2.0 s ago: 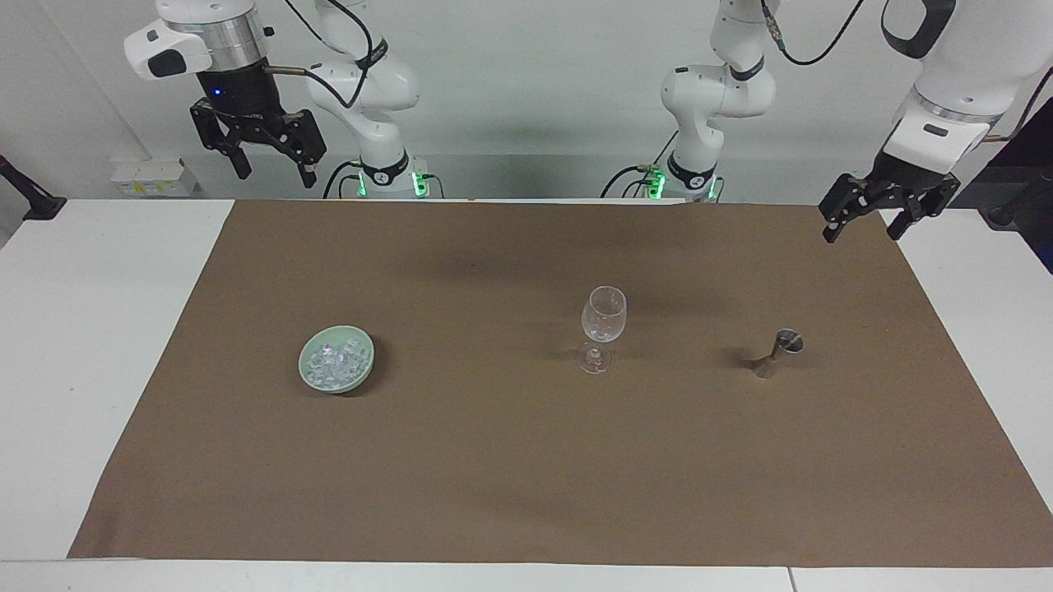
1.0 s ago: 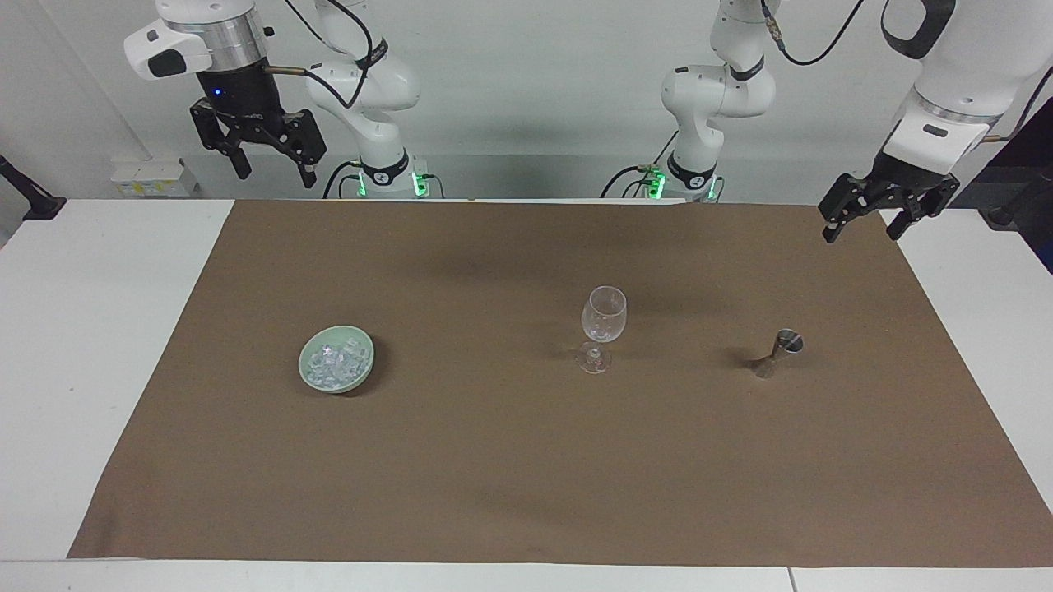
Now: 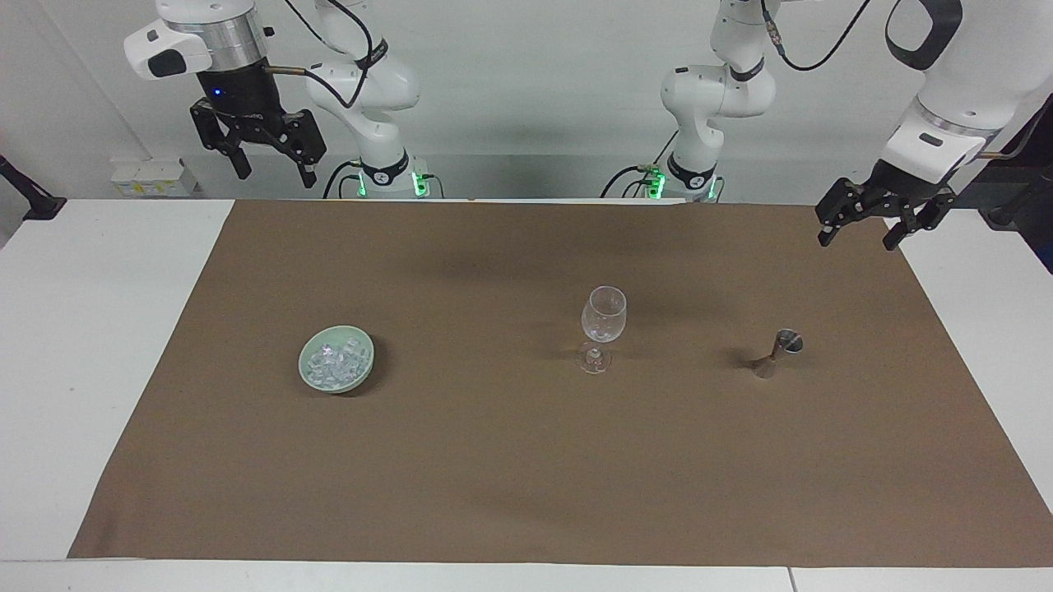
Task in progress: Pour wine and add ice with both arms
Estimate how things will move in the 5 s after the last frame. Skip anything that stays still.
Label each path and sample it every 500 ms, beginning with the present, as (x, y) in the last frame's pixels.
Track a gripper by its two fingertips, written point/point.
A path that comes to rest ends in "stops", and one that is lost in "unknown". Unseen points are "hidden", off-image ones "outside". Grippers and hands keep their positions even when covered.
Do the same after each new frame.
robot's left gripper: (825, 242)/(885, 245) (855, 250)/(909, 265) (885, 277)/(938, 309) (864, 301)/(903, 346) (848, 301)/(878, 347) (828, 311)/(850, 356) (807, 316)/(825, 360) (790, 325)/(804, 368) (788, 328)/(804, 370) (781, 331)/(796, 374) (775, 332)/(790, 375)

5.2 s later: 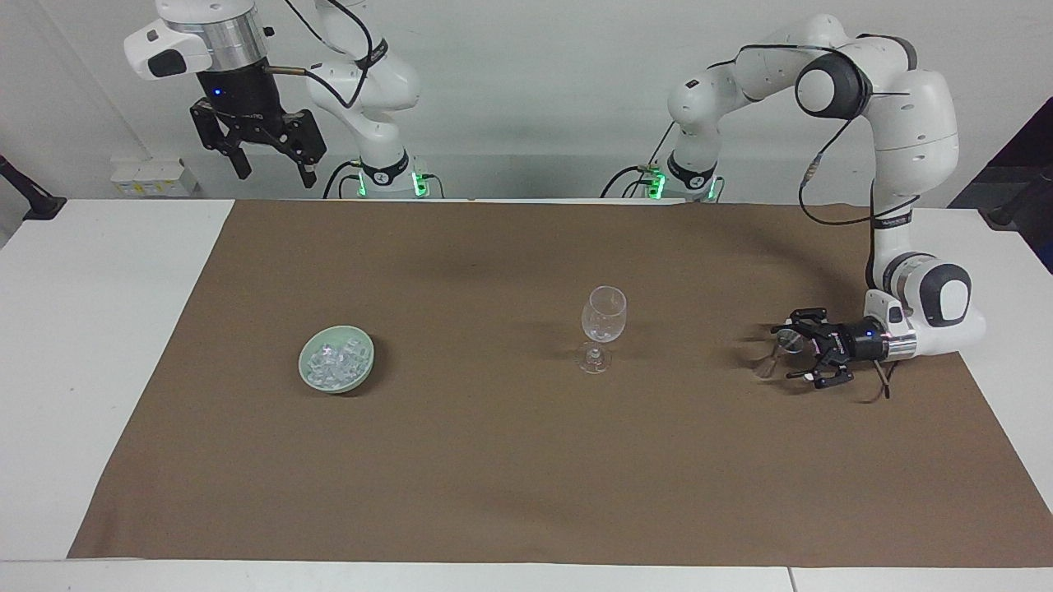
metal jigger: (778, 354) (778, 354) (778, 354) (777, 353) (773, 351) (763, 348) (747, 341) (730, 322) (710, 305) (690, 306) (683, 296)
robot's left gripper: (773, 333)/(788, 375) (770, 335)/(783, 372) (765, 337)/(777, 370) (766, 341)/(775, 366) (769, 347)/(773, 358) (756, 347)/(760, 358) (737, 342)/(740, 353) (724, 318)/(726, 330) (702, 302)/(703, 313) (682, 307)/(684, 319) (676, 295)/(677, 306)

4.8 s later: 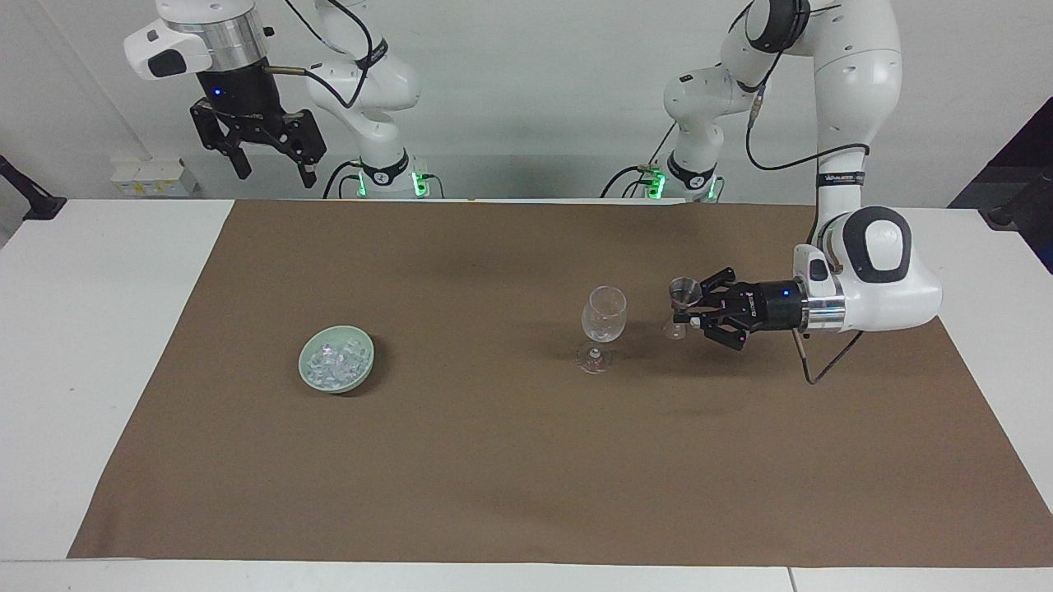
metal jigger: (680, 306) (686, 285) (681, 290) (663, 293) stops
robot's left gripper: (674, 305)/(675, 317) (678, 283)/(680, 295) (673, 289)/(676, 301) (656, 294)/(658, 306) (655, 296)/(657, 307) (659, 294)/(661, 306) (656, 293)/(659, 305) (649, 295)/(652, 306) (652, 293)/(655, 305) (657, 291)/(660, 302) (661, 289)/(664, 300)

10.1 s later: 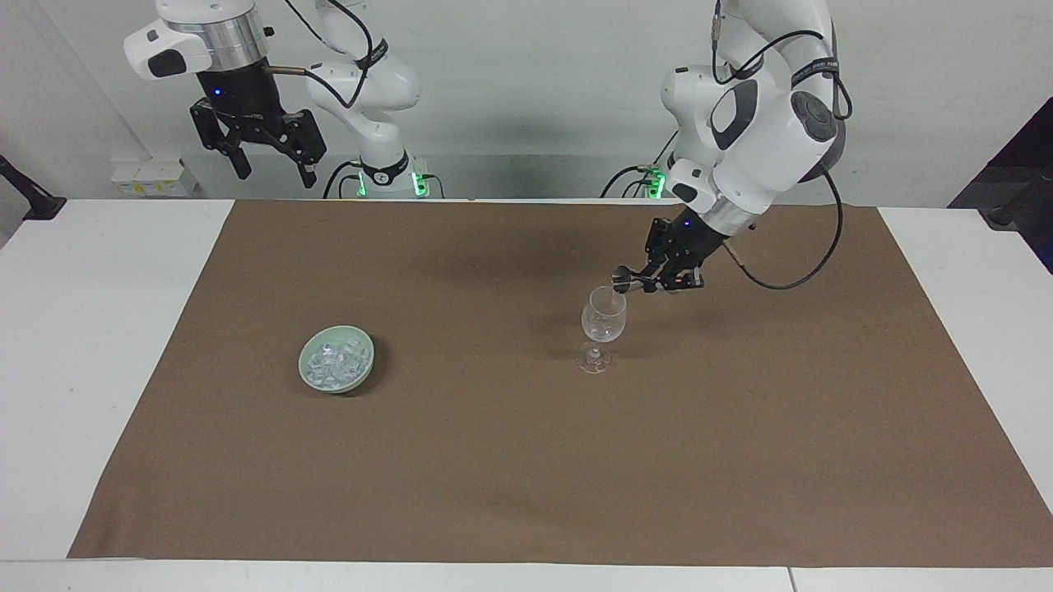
metal jigger: (642, 280) (640, 278) (640, 278) (643, 279) (642, 278) (639, 278) (641, 278) (640, 279) (642, 278) (641, 279) (662, 289)
robot's left gripper: (643, 280)/(648, 291) (642, 280)/(647, 290) (640, 279)/(646, 290) (644, 280)/(651, 290) (641, 278)/(648, 288) (642, 278)/(649, 288) (644, 276)/(652, 286) (642, 276)/(650, 285) (646, 276)/(654, 285) (644, 274)/(652, 283) (665, 281)/(673, 290)

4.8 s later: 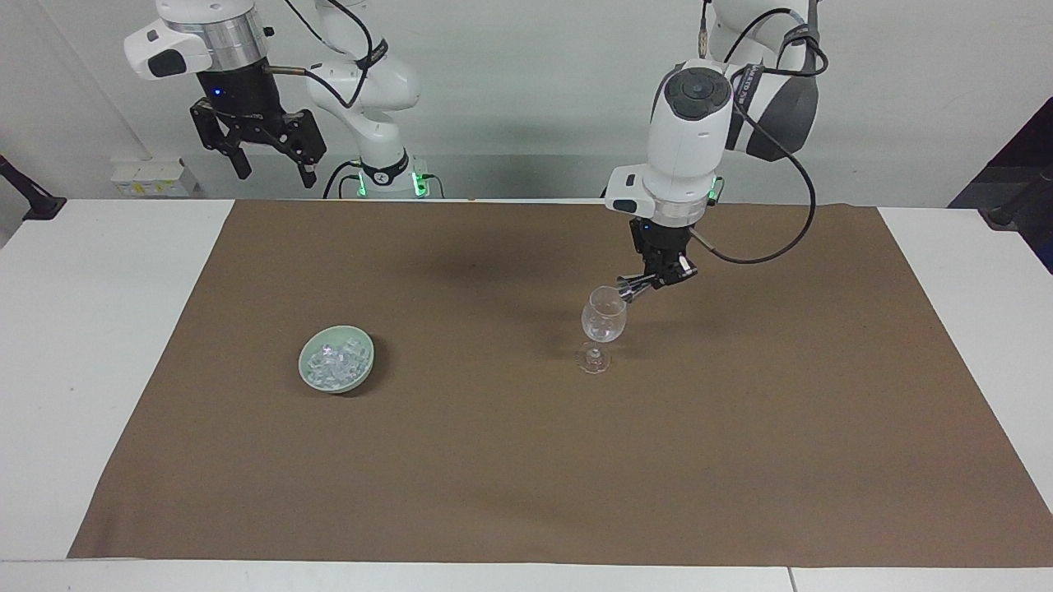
metal jigger: (645, 281) (697, 305) (739, 316) (773, 312) (793, 311) (778, 317) stops
robot's left gripper: (651, 277)/(659, 286) (702, 299)/(710, 310) (738, 318)/(743, 329) (772, 313)/(776, 324) (793, 312)/(797, 321) (765, 319)/(769, 328) (776, 318)/(780, 327) (773, 318)/(777, 329) (777, 312)/(787, 338) (793, 306)/(809, 346) (830, 295)/(845, 337)
robot's right gripper: (248, 175)/(309, 184) (248, 175)/(309, 184) (248, 175)/(309, 184) (248, 175)/(309, 184) (248, 175)/(309, 184) (249, 174)/(309, 183) (237, 207)/(296, 216) (272, 276)/(326, 281) (296, 331)/(344, 335) (308, 351)/(350, 353) (320, 352)/(357, 353)

